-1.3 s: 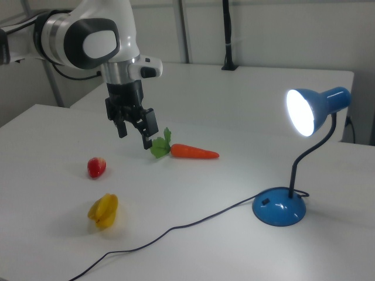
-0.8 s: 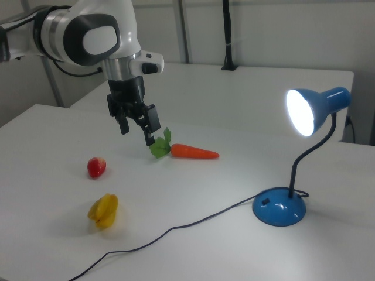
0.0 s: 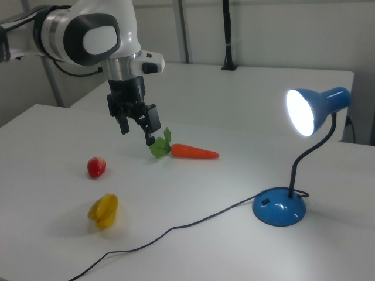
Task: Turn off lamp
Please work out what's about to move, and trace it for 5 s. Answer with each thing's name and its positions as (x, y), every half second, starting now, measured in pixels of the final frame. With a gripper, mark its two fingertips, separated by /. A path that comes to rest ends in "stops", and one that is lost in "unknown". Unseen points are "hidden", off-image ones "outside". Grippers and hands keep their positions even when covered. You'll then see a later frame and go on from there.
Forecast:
robot gripper: (125, 133)/(151, 144) (128, 135)/(147, 143) (131, 136)/(144, 142) (135, 138)/(141, 141) (158, 137)/(163, 139) (184, 141)/(188, 143) (210, 154)/(215, 155) (237, 167)/(243, 166) (255, 181)/(261, 180) (261, 197)/(266, 195) (262, 203)/(268, 202)

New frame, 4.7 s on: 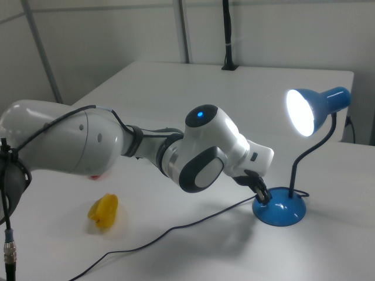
robot gripper: (262, 203)/(268, 201) (262, 203)/(268, 202) (262, 203)/(268, 202) (263, 203)/(268, 202) (263, 203)/(268, 202) (263, 202)/(268, 201) (259, 200)/(263, 198) (234, 192)/(238, 191) (210, 184)/(213, 184) (179, 173)/(183, 174) (113, 149)/(121, 153)

